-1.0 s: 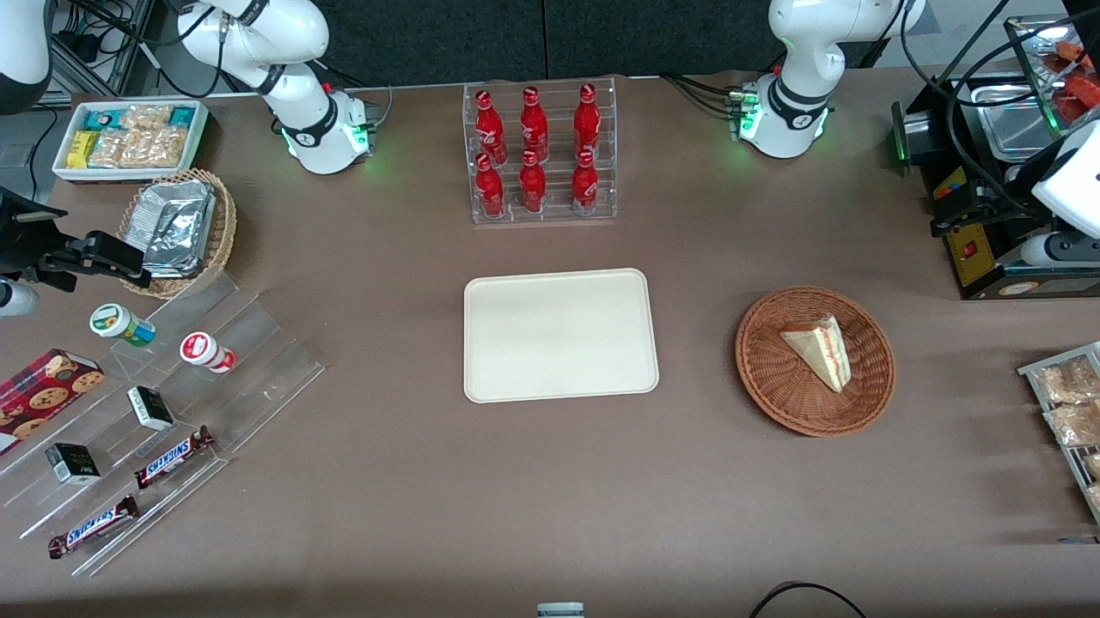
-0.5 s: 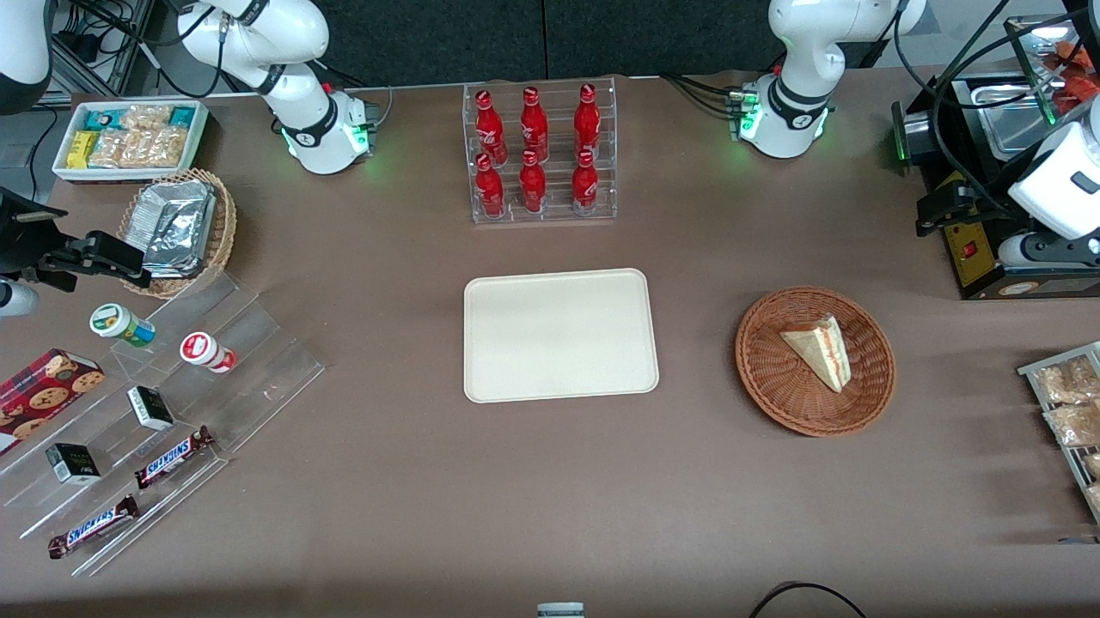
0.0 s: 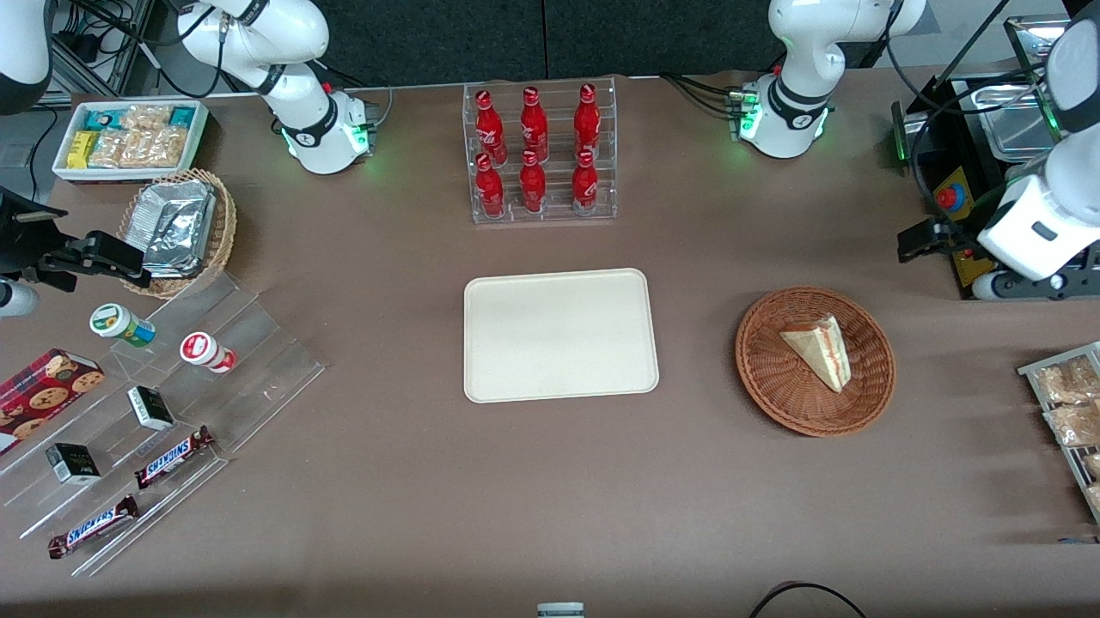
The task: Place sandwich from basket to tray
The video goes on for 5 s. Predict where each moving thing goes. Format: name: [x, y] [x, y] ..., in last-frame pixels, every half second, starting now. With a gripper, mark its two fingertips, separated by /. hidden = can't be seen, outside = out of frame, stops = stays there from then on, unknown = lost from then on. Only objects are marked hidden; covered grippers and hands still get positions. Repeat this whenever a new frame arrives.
triangular sandwich: [822, 352] [822, 352] [822, 352] [822, 352] [822, 352] [822, 352] [822, 352] [822, 353] [823, 354] [828, 349] [808, 323]
gripper: [903, 256]/[971, 253] [878, 286]/[939, 278] [856, 306]/[905, 284] [840, 319]/[883, 295] [827, 325]/[866, 303] [819, 339]/[856, 317] [811, 345]/[846, 323] [806, 344]/[840, 323] [809, 342]/[821, 335] [821, 332]/[828, 328] [800, 291]/[808, 289]

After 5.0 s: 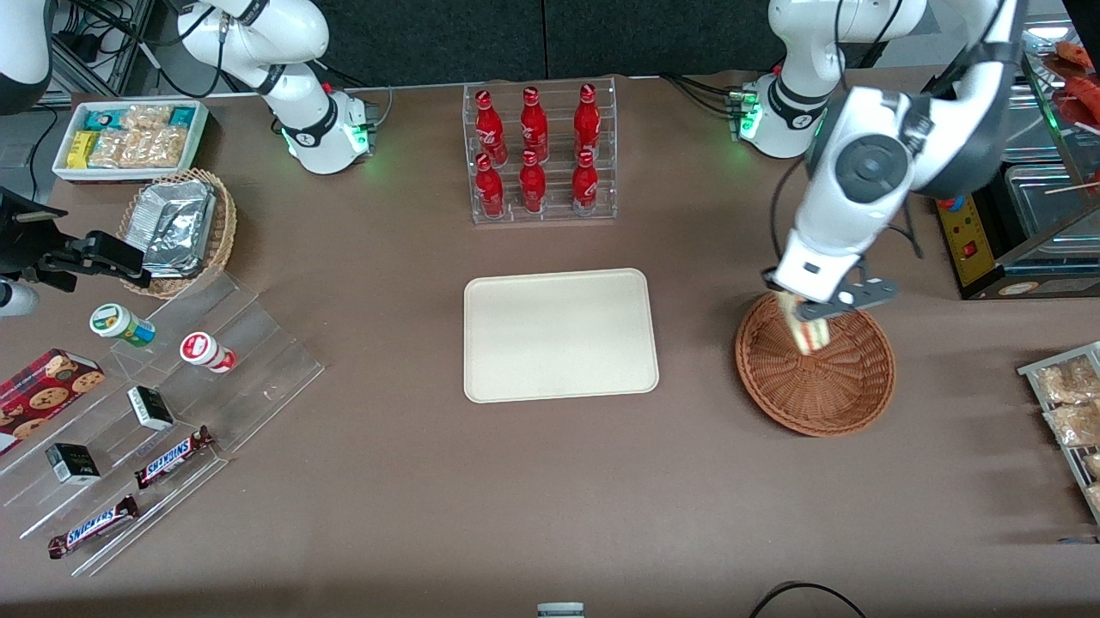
triangular sandwich: [806, 321] [706, 309] [623, 315] [584, 327] [571, 332] stops
gripper: [794, 290]/[802, 287] [694, 269]/[703, 268] [613, 282]/[621, 282] [576, 298]/[583, 298] [561, 304]/[569, 304] [560, 307]/[568, 307] [552, 309]/[580, 309] [560, 314]/[608, 308] [620, 298]/[673, 285] [729, 268]/[790, 255] [813, 243]/[880, 234]

